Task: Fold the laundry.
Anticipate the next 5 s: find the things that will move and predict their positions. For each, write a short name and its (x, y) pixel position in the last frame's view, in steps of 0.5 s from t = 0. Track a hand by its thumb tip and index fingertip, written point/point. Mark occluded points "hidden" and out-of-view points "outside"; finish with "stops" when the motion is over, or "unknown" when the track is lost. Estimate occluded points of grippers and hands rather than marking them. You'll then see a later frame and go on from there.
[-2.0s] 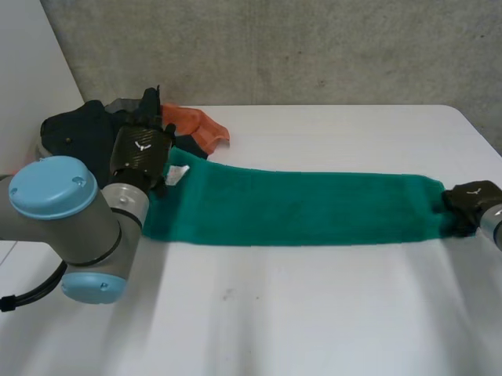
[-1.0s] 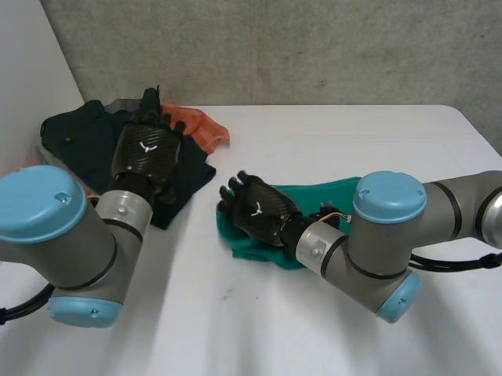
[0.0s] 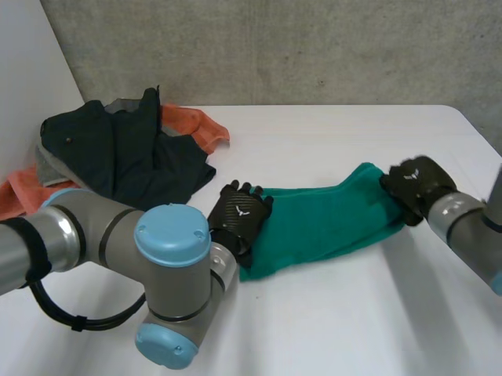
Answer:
green towel: (314, 222) (291, 228) (278, 231) (278, 231) (276, 232) (273, 220) (377, 169) (472, 153) (475, 163) stops
left robot hand: (247, 265)/(270, 198) (246, 229)/(266, 153) (245, 211)/(265, 130) (243, 219)/(267, 143) (244, 216)/(283, 138) (243, 216)/(286, 138) (243, 221)/(285, 143) (243, 227)/(284, 150) (243, 228)/(284, 151) (224, 200)/(264, 122) (163, 165)/(196, 100)
right robot hand: (402, 217)/(383, 182) (346, 216)/(328, 160) (315, 220)/(298, 154) (321, 235)/(305, 171) (308, 273)/(296, 209) (304, 238)/(298, 200) (382, 181)/(383, 152) outside outside outside outside

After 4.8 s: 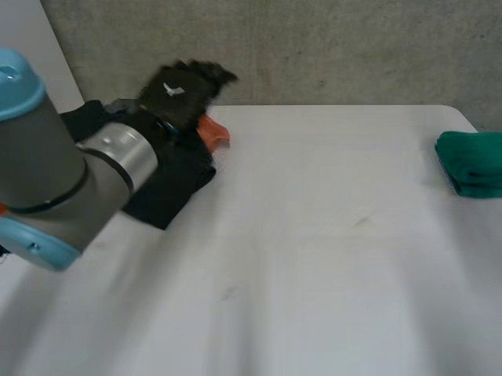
dark navy shorts: (130, 157) (130, 157) (162, 156) (196, 183) (233, 228) (236, 235) (258, 239) (286, 245) (314, 251) stops
left robot hand: (196, 155)/(236, 78) (115, 180)/(135, 133) (196, 173)/(210, 139) (205, 185)/(223, 139) (164, 208)/(195, 137) (145, 217)/(180, 154) (156, 219)/(189, 156) (173, 221)/(203, 152) (190, 222)/(218, 149) (231, 205)/(261, 163) (237, 204)/(253, 174)
right robot hand: outside (355, 239)/(318, 174) (370, 234)/(336, 168) (364, 240)/(330, 172) (344, 253)/(308, 183) (294, 238)/(260, 176) (322, 247)/(281, 181) (372, 264)/(320, 191) (422, 280)/(359, 200) (395, 249)/(351, 187) (367, 247)/(342, 213)

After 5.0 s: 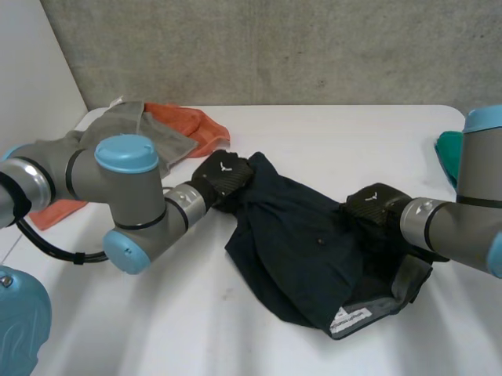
dark navy shorts: (315, 249) (302, 100) (278, 120) (260, 200) (260, 201) (262, 200) (266, 209) (271, 222) (271, 224) (271, 222) (279, 235)
left robot hand: (237, 204)/(253, 174) (218, 83)/(229, 52) (215, 157)/(231, 110) (197, 242)/(220, 177) (182, 215)/(201, 164) (187, 213)/(201, 180) (178, 216)/(191, 183) (167, 227)/(181, 189) (169, 231)/(190, 190) (167, 227)/(188, 182) (174, 261)/(195, 219)
right robot hand: (367, 247)/(342, 213) (395, 84)/(376, 64) (383, 133)/(356, 103) (366, 236)/(336, 184) (370, 216)/(351, 160) (351, 208)/(341, 167) (356, 220)/(343, 189) (383, 243)/(359, 208) (402, 251)/(370, 199) (389, 219)/(368, 164) (390, 248)/(369, 203)

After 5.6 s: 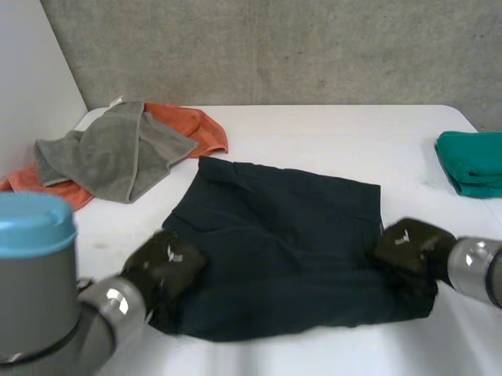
dark navy shorts: (289, 252) (290, 238) (294, 252) (297, 266) (298, 268) (297, 265) (296, 262) (296, 256) (297, 250) (302, 225) (296, 201)
left robot hand: (182, 304)/(204, 266) (190, 238)/(208, 204) (193, 282)/(215, 244) (195, 327)/(221, 285) (204, 302)/(226, 262) (215, 244)/(231, 211) (224, 200)/(235, 170) (212, 313)/(238, 256) (209, 343)/(234, 288) (217, 213)/(230, 179) (235, 163)/(247, 118)
right robot hand: (392, 284)/(370, 254) (384, 239)/(366, 212) (394, 274)/(374, 248) (403, 308)/(382, 284) (406, 314)/(382, 283) (405, 307)/(380, 265) (403, 298)/(377, 248) (396, 267)/(373, 231) (392, 250)/(371, 221) (384, 215)/(366, 185) (368, 183)/(353, 138)

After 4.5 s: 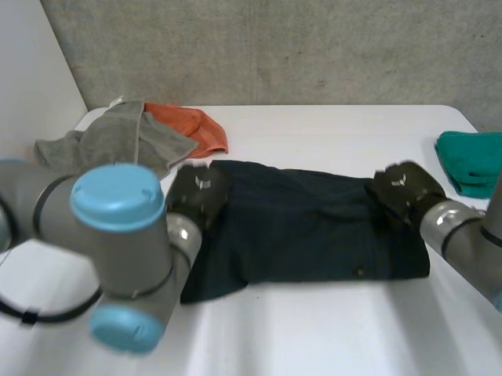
dark navy shorts: (302, 227) (296, 201) (296, 201) (310, 204) (302, 200) (286, 215) (286, 216) (285, 220) (285, 221) (285, 219) (292, 215)
left robot hand: (215, 218)/(228, 184) (237, 163)/(248, 119) (218, 168)/(231, 105) (213, 204)/(229, 132) (204, 205)/(216, 125) (220, 156)/(231, 74) (261, 216)/(273, 155) (247, 230)/(264, 179) (245, 238)/(265, 184) (241, 227)/(267, 164) (246, 212)/(293, 135)
right robot hand: (386, 218)/(367, 189) (365, 180)/(351, 136) (408, 217)/(384, 169) (425, 215)/(416, 182) (281, 196)/(267, 168) (303, 179)/(289, 99) (334, 216)/(315, 159) (334, 231)/(314, 181) (322, 228)/(309, 182) (329, 233)/(311, 178) (329, 248)/(311, 187)

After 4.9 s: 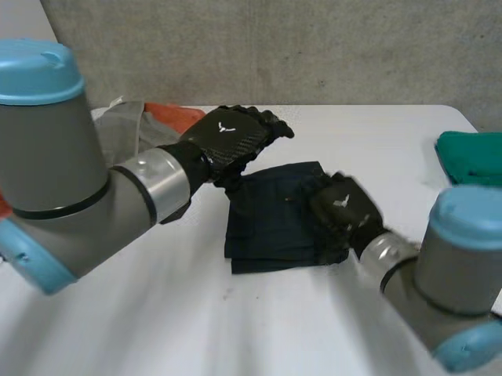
dark navy shorts: (285, 219) (321, 196) (357, 173) (394, 150) (465, 134) (479, 149) (479, 154) stops
gray towel: (116, 151) (116, 151) (116, 151) (116, 151) (116, 151) (116, 151) (116, 151) (116, 151) (117, 150) (118, 146) (169, 153)
left robot hand: (246, 211)/(293, 135) (247, 214)/(294, 136) (249, 216)/(295, 137) (251, 219)/(296, 138) (253, 219)/(297, 137) (254, 219)/(298, 138) (222, 178)/(253, 93) (171, 146)/(188, 65) (95, 184)/(112, 135) (100, 177)/(110, 146) (178, 166)/(188, 138)
right robot hand: (323, 255)/(304, 192) (354, 221)/(335, 168) (385, 188)/(367, 144) (416, 155)/(398, 120) outside outside outside (439, 147)/(411, 73) (344, 260)/(310, 189) (349, 259)/(316, 189) (370, 247)/(344, 176)

